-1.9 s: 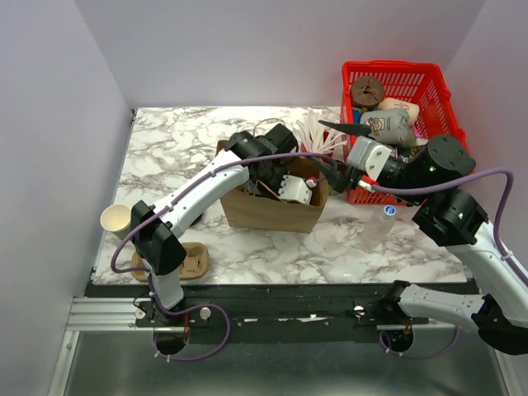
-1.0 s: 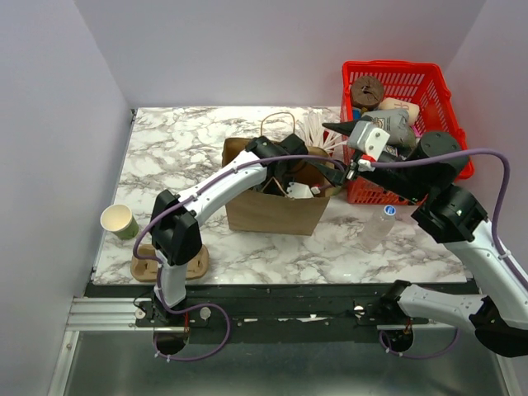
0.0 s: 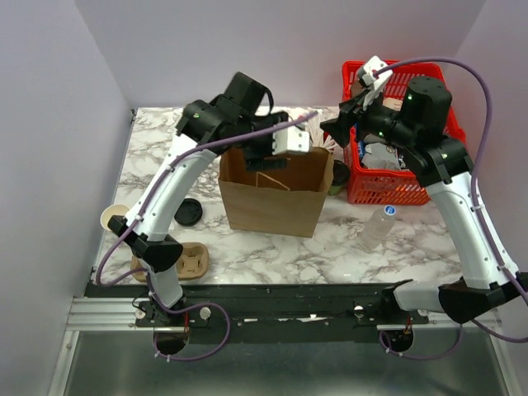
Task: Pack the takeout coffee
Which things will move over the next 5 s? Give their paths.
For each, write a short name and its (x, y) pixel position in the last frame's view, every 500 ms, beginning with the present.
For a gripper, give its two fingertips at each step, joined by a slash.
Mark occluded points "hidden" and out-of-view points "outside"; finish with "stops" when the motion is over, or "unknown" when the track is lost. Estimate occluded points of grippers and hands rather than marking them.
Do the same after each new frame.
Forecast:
brown paper bag: (275, 191) (273, 192) (271, 192) (271, 228) (269, 219) (265, 191) (264, 186) (264, 186) (258, 187) (243, 183) (245, 185)
cardboard cup carrier: hidden hidden (275, 208) (265, 223) (262, 222) hidden hidden hidden hidden hidden hidden
robot's left gripper: (273, 140)/(272, 167) (215, 113)/(234, 134) (205, 119)/(228, 134) (198, 133)/(221, 145) (200, 130)/(222, 143) (211, 131)/(227, 152) (238, 135)/(245, 153) (250, 145)/(251, 148) (245, 152)/(245, 152) (224, 147)/(224, 147) (218, 139)/(223, 145)
robot's right gripper: (320, 124)/(338, 106) (299, 157)/(308, 137) (284, 166)/(284, 166) (283, 206)/(283, 206) (276, 198)/(276, 198) (268, 169)/(271, 151) (294, 141)/(305, 119) (320, 143)/(330, 128) (325, 155)/(331, 142) (328, 177)/(332, 164) (327, 185)/(331, 168)

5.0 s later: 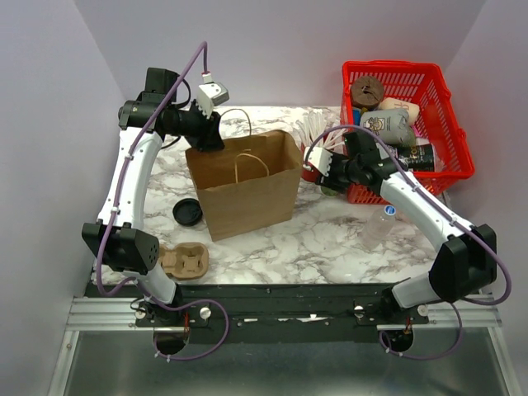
green coffee cup with black lid: (332, 181) (332, 181) (332, 181) (324, 202) hidden (326, 207) stops
robot's right gripper: (327, 184)/(331, 167) (329, 185)/(333, 169) (329, 181)/(332, 171) (321, 199)/(323, 191) (322, 223)/(326, 202) (314, 195)/(332, 174) (315, 203)/(336, 189) (314, 202)/(336, 190) (315, 203)/(336, 192) (319, 202)/(337, 191) (320, 205)/(337, 192)

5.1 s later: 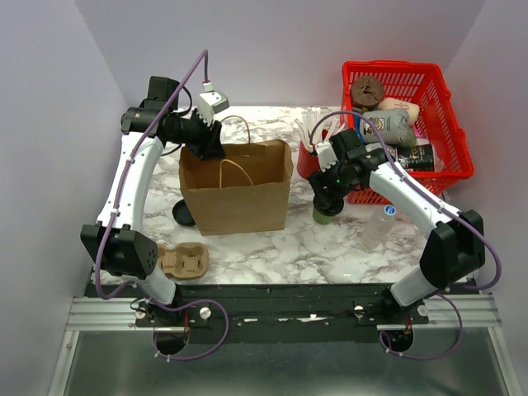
brown paper bag: (236, 186) (236, 186) (238, 185) (244, 182) (250, 182) (252, 185) (258, 195) (266, 197) (265, 205) (265, 214) (268, 211)
green coffee cup with black lid: (327, 207) (326, 208) (323, 181) (317, 142) (304, 134) (282, 166) (278, 185) (273, 186) hidden hidden hidden
cardboard cup carrier: hidden hidden hidden hidden hidden (248, 197) (252, 211) (256, 205) (255, 206) (257, 209) hidden
robot's left gripper: (218, 148)/(225, 155) (218, 148)/(225, 155) (222, 152)/(227, 157) (231, 152)/(231, 152) (238, 150)/(238, 150) (243, 165)/(243, 165) (249, 168)/(249, 168) (250, 167)/(250, 167) (252, 175)/(252, 175) (257, 185)/(257, 185) (265, 180)/(265, 180)
robot's right gripper: (320, 205)/(336, 192) (321, 208)/(337, 195) (318, 177)/(333, 160) (327, 136)/(345, 112) (309, 147)/(319, 115) (298, 185)/(297, 151) (296, 202)/(292, 170) (286, 205)/(281, 174) (287, 222)/(283, 194) (287, 218)/(283, 190) (280, 210)/(273, 183)

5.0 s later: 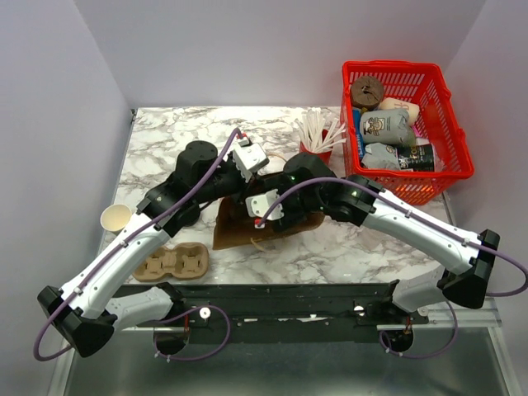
brown paper bag: (268, 211) (271, 212) (273, 213) (274, 211) (275, 208) (275, 203) (276, 199) (277, 194) (275, 187) (272, 180) (266, 176)
robot's left gripper: (265, 180)/(265, 180) (266, 179)/(266, 179) (267, 180)/(267, 180) (268, 180)/(268, 180) (269, 178)/(269, 178) (269, 174)/(269, 174) (270, 175)/(270, 175) (269, 174)/(270, 175) (266, 165)/(275, 178) (246, 139)/(264, 157) (231, 126)/(251, 145)
robot's right gripper: (280, 210)/(273, 183) (291, 215)/(284, 188) (293, 213)/(287, 187) (291, 214)/(284, 189) (291, 211)/(284, 186) (290, 206)/(283, 181) (287, 204)/(281, 180) (286, 200)/(280, 177) (287, 199)/(281, 176) (284, 194)/(278, 170) (278, 191)/(271, 168)

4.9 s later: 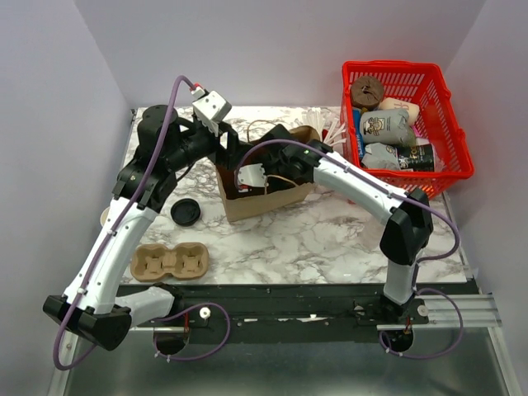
brown paper bag: (266, 176) (266, 175) (264, 173) (266, 173) (266, 175) (268, 176) (271, 176) (268, 175) (268, 179) (270, 181) (267, 192)
robot's left gripper: (232, 126)/(252, 144) (220, 127)/(243, 145) (217, 129)/(240, 147) (217, 133)/(239, 151) (218, 135)/(240, 153) (220, 136)/(241, 154) (218, 132)/(239, 151) (231, 127)/(247, 145) (251, 132)/(251, 132) (247, 139)/(247, 139) (247, 165)/(247, 165)
robot's right gripper: (279, 191)/(272, 168) (278, 193)/(271, 171) (279, 189)/(272, 166) (280, 189)/(273, 162) (277, 183)/(272, 155) (279, 179)/(275, 150) (280, 173)/(278, 141) (280, 163)/(282, 129) (288, 139)/(300, 101) (323, 104)/(352, 75) (322, 122)/(348, 97)

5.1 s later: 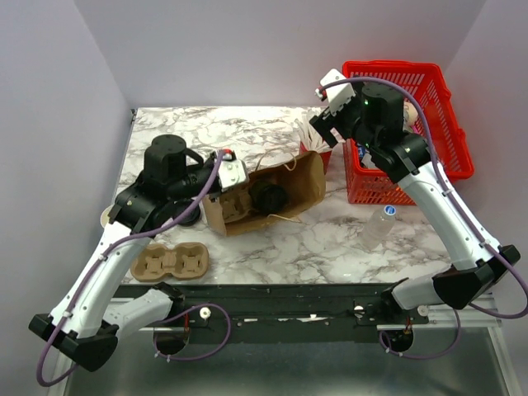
brown paper bag: (266, 196) (258, 191) (245, 181) (241, 179) stops
green coffee cup with black lid: (268, 197) (266, 198) (260, 188) hidden hidden hidden hidden hidden hidden hidden hidden
white wrapped straw: (318, 141) (318, 141) (318, 141) (318, 141) (318, 141) (318, 141) (317, 141) (316, 126) (313, 101) (303, 92) (266, 139)
robot's left gripper: (247, 174)/(247, 174) (243, 180)/(243, 180) (224, 154)/(229, 158) (211, 137)/(231, 152) (200, 114)/(226, 130) (199, 114)/(225, 130) (197, 113)/(224, 129) (196, 113)/(223, 129) (200, 113)/(225, 129) (195, 109)/(221, 125) (178, 103)/(210, 118)
robot's right gripper: (322, 123)/(348, 98) (320, 121)/(344, 97) (321, 127)/(338, 109) (320, 137)/(334, 119) (324, 153)/(329, 139) (323, 154)/(327, 143) (322, 147)/(322, 147) (324, 128)/(324, 128) (345, 82)/(345, 82) (338, 76)/(338, 76) (267, 139)/(267, 129)

